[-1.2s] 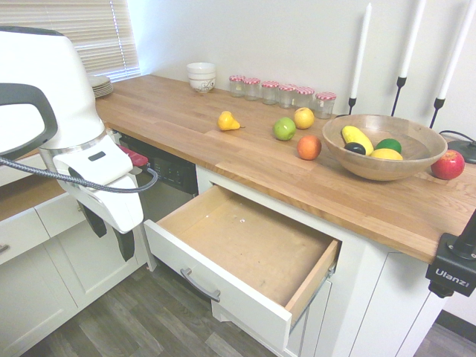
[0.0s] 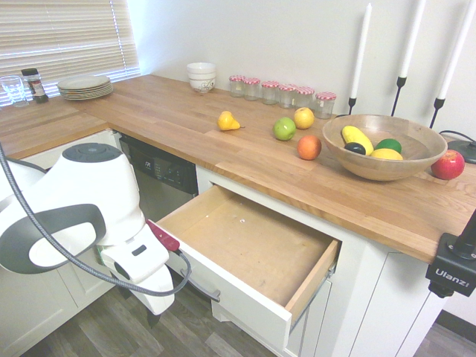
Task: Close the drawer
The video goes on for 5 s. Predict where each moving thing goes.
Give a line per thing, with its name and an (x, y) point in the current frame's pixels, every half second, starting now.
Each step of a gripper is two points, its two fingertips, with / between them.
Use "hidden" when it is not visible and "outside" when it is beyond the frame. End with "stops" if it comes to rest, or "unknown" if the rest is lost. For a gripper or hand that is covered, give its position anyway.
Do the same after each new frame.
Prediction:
white-fronted wooden drawer: (241, 258) (241, 258) (241, 258) (241, 258) (241, 258) (241, 258) (241, 258) (241, 258) (243, 256) (247, 252) (255, 245)
gripper: (154, 318)/(130, 294) (167, 337)/(143, 316) (177, 330)/(152, 310) (179, 324)/(155, 304) (179, 323)/(156, 305) (174, 320)/(161, 310) (173, 311)/(170, 308) (186, 303)/(186, 303) (196, 294)/(196, 294) (203, 284)/(203, 284) (215, 277)/(215, 277)

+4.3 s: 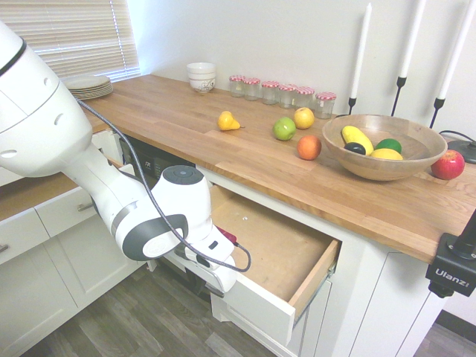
white-fronted wooden drawer: (244, 255) (252, 248) (259, 241) (267, 234) (272, 228) (277, 224) (279, 222) stops
gripper: (200, 289)/(200, 289) (210, 280)/(210, 280) (224, 269)/(224, 269) (235, 261)/(235, 261) (243, 252)/(243, 252) (248, 245)/(248, 245) (250, 242)/(250, 242) (250, 242)/(250, 242) (247, 244)/(245, 243) (235, 256)/(224, 249) (204, 266)/(186, 254)

